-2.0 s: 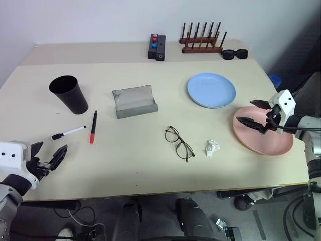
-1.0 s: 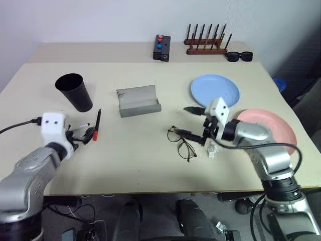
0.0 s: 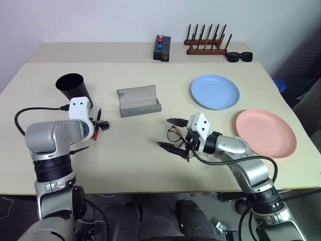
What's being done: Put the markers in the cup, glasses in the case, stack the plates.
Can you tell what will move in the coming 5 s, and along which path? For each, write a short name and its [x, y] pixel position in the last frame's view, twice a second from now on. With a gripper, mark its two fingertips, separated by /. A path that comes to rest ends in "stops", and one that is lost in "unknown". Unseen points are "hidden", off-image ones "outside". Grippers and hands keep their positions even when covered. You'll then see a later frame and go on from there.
black marker with red cap: [97, 126] [97, 126] [83, 73] [58, 53] [58, 61] hidden hidden hidden hidden hidden hidden
white marker with black cap: hidden hidden [72, 129] [72, 129] [72, 129] [69, 130] [67, 131] [67, 126] [67, 101] [67, 77] [52, 47]
left gripper: [89, 123]/[107, 125] [95, 128]/[99, 128] [81, 76]/[85, 75] [57, 55]/[61, 54] [57, 62]/[61, 61] [47, 76]/[59, 77] [38, 89]/[56, 92] [47, 119]/[62, 123] [54, 99]/[66, 101] [61, 79]/[69, 80] [51, 53]/[58, 52]
right gripper: [167, 120]/[156, 142] [167, 120]/[156, 143] [160, 105]/[148, 128] [140, 89]/[125, 114] [141, 92]/[126, 116] [143, 94]/[128, 117] [144, 95]/[129, 119] [140, 99]/[127, 124] [143, 99]/[131, 125] [145, 100]/[134, 126] [144, 96]/[132, 121]

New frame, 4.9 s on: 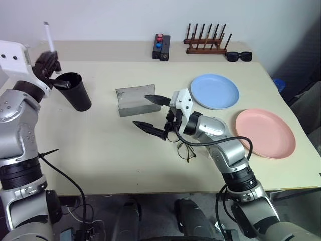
gray glasses case: [138, 101] [138, 101] [138, 101] [138, 101] [138, 101] [138, 101] [140, 105] [142, 119] [141, 129] [139, 133] [139, 134]
left gripper: [51, 52]/[57, 51] [52, 57]/[63, 56] [53, 63]/[70, 61] [54, 66]/[77, 63] [100, 87]/[118, 93] [127, 103]/[140, 115] [135, 113]/[142, 120] [134, 130]/[137, 136] [131, 140]/[133, 146] [132, 136]/[130, 154] [133, 129]/[135, 153]
right gripper: [144, 96]/[132, 122] [144, 95]/[132, 120] [144, 93]/[131, 118] [144, 91]/[131, 116] [176, 104]/[165, 127] [193, 114]/[184, 137] [195, 120]/[186, 142] [192, 123]/[183, 144] [187, 130]/[178, 148] [186, 131]/[176, 147] [188, 129]/[176, 144]

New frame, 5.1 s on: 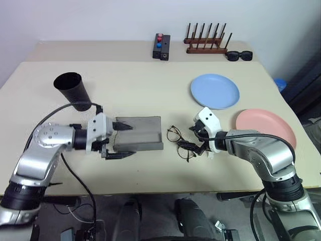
gray glasses case: [139, 134] [139, 134] [139, 134] [139, 134] [136, 135] [136, 135] [135, 135] [138, 135] [137, 135] [138, 141] [138, 146]
round-framed eyeglasses: [182, 144] [182, 144] [188, 135] [185, 128] [153, 114] [128, 132] [135, 138] [139, 141] [138, 141] [139, 143] hidden
left gripper: [133, 128]/[136, 152] [134, 135]/[140, 158] [135, 134]/[143, 157] [135, 133]/[143, 156] [91, 126]/[106, 142] [78, 133]/[94, 149] [90, 131]/[103, 146] [97, 115]/[102, 119] [129, 103]/[131, 105] [134, 119]/[136, 122] [136, 136]/[137, 139]
right gripper: [189, 129]/[177, 143] [190, 131]/[179, 143] [189, 130]/[184, 135] [184, 127]/[181, 129] [152, 113]/[150, 117] [128, 130]/[127, 134] [136, 131]/[134, 139] [138, 112]/[136, 133] [172, 126]/[167, 146] [186, 119]/[179, 139] [197, 104]/[188, 120]

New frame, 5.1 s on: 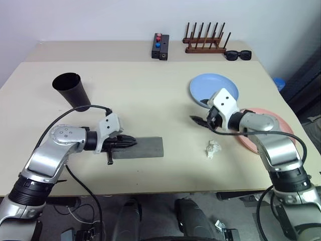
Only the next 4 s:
blue plate: [214, 91] [215, 90] [230, 92] [260, 113] [271, 132] [273, 133] [272, 132] [268, 131] [266, 131]
left gripper: [136, 140]/[137, 143] [120, 120]/[122, 123] [130, 130]/[131, 134] [170, 138]/[171, 142] [177, 140]/[178, 144] [173, 140]/[175, 144] [171, 138]/[172, 142] [166, 136]/[167, 139] [154, 137]/[156, 139]
right gripper: [200, 101]/[190, 116] [210, 101]/[202, 113] [223, 106]/[219, 111] [256, 128]/[251, 133] [244, 138]/[237, 151] [218, 142]/[213, 151] [226, 137]/[220, 143] [246, 117]/[235, 129] [242, 108]/[228, 123]

